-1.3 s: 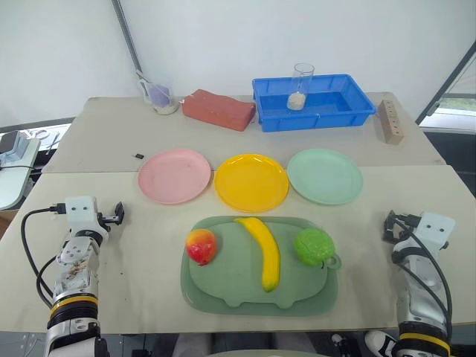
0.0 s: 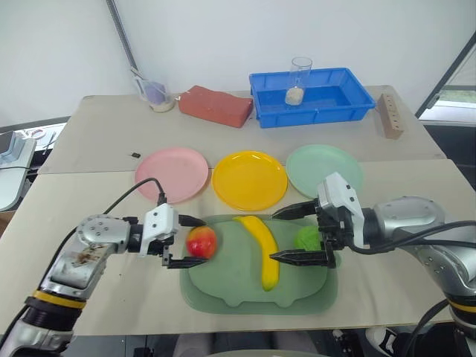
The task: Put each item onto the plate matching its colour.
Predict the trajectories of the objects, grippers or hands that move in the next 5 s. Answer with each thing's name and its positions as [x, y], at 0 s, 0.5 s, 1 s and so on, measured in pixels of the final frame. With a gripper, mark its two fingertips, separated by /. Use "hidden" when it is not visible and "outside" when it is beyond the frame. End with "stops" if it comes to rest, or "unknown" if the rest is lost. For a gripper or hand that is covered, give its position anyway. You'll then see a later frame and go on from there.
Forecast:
red-yellow apple: [202, 244] [191, 221] [177, 191] [172, 167] [174, 168] [177, 168] [179, 168] [179, 168] [179, 168] [179, 168] hidden
yellow banana: [266, 248] [266, 248] [266, 248] [266, 248] [266, 248] [266, 248] [266, 248] [266, 248] [266, 248] [271, 247] [250, 208]
left gripper: [208, 260]/[206, 223] [201, 229]/[193, 202] [189, 194]/[174, 178] [184, 165]/[164, 158] [203, 189]/[192, 171] [222, 213]/[219, 184] [242, 234]/[248, 197] [257, 250]/[270, 218] [260, 254]/[275, 229] [263, 243]/[270, 232] [242, 208]/[246, 195]
right gripper: [269, 256]/[271, 216] [252, 235]/[260, 198] [233, 202]/[248, 171] [213, 175]/[235, 147] [236, 193]/[256, 165] [259, 210]/[277, 182] [284, 224]/[300, 195] [304, 239]/[317, 205] [305, 246]/[320, 212] [300, 241]/[315, 208] [288, 230]/[303, 196]

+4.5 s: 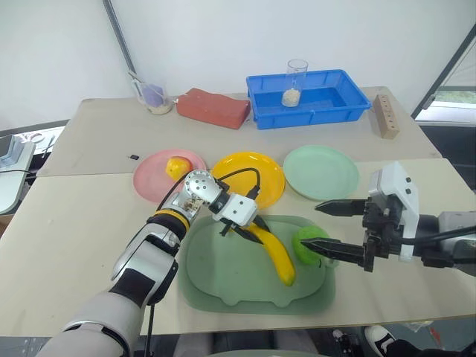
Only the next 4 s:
yellow banana: [271, 247] [250, 208] [250, 182] stops
round green cabbage: [312, 246] [312, 246] [312, 246] [312, 246] [310, 246] [308, 245] [304, 243] [321, 146] [325, 164]
left gripper: [263, 243]/[270, 232] [242, 208]/[246, 195] [244, 184]/[242, 170] [247, 182]/[248, 151] [248, 221]/[256, 180] [248, 260]/[263, 214] [254, 254]/[268, 208] [273, 176]/[258, 143] [269, 180]/[253, 148]
right gripper: [300, 241]/[315, 208] [288, 230]/[303, 196] [279, 203]/[299, 176] [302, 225]/[316, 194] [309, 246]/[316, 212] [309, 259]/[310, 225] [302, 252]/[306, 225] [314, 147]/[332, 135] [312, 164]/[332, 153]

